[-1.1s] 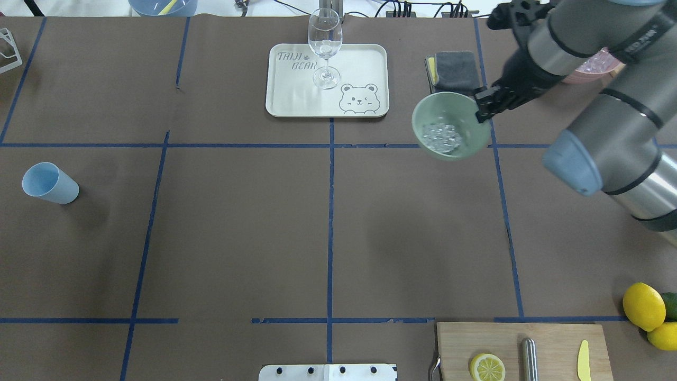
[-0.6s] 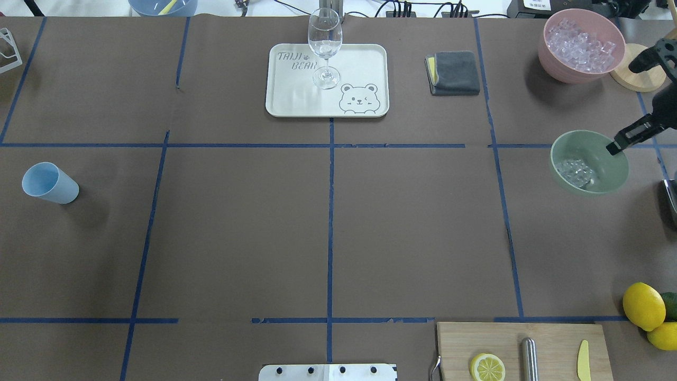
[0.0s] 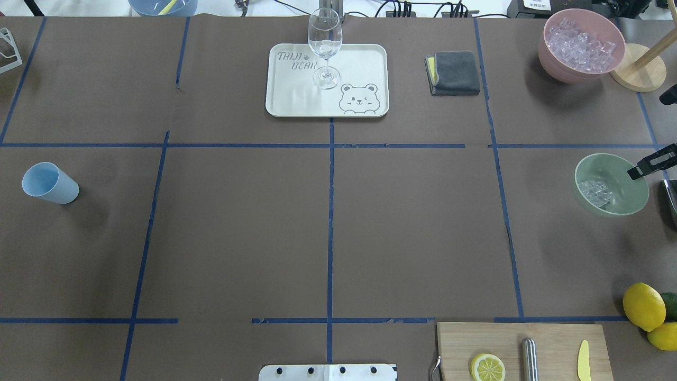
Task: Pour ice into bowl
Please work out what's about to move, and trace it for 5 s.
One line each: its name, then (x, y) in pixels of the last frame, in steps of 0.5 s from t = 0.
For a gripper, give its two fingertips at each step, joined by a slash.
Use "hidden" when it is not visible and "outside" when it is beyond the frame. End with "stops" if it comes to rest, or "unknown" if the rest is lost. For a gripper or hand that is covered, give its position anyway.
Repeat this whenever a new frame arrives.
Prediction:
green bowl with ice: (611, 184) (591, 192) (577, 199) stops
robot's right gripper: (631, 176)/(632, 175) (608, 186)/(609, 185) (594, 190)/(598, 189) (602, 178)/(626, 171) outside outside outside outside outside outside outside

